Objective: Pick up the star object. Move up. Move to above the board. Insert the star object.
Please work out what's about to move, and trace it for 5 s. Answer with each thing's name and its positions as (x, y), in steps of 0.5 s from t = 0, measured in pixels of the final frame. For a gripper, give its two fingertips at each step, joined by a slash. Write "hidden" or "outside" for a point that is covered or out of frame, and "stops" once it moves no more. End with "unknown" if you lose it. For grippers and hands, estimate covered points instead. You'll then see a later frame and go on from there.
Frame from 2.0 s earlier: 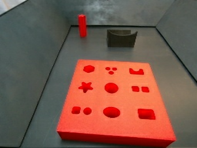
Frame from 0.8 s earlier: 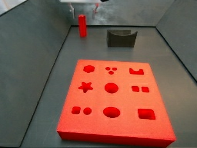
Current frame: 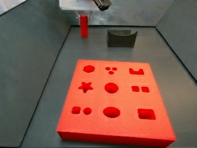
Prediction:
red star peg: (84, 26) (85, 24) (86, 20) (85, 12) (81, 2) hidden hidden hidden hidden hidden hidden
gripper: (89, 25)/(81, 25) (90, 23)/(83, 23) (91, 21)/(84, 21) (90, 11)/(82, 10) outside outside outside outside outside outside outside

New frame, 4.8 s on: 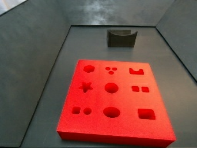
red star peg: hidden hidden (66, 10) (69, 30) (73, 47) (79, 56) (85, 61) (87, 68) (83, 72) (81, 75) (78, 78)
red board with shaped holes: (114, 100) (114, 100) (114, 100) (114, 100) (114, 100) (114, 100) (114, 100) (114, 100) (113, 100) (111, 100) (109, 100)
gripper: outside outside (73, 3)/(53, 2) (77, 28)/(59, 28) (84, 45)/(67, 45) (89, 54)/(72, 54) (95, 60)/(79, 60) (97, 68)/(81, 67) (92, 71)/(77, 70) (87, 72)/(72, 70) (88, 78)/(73, 75)

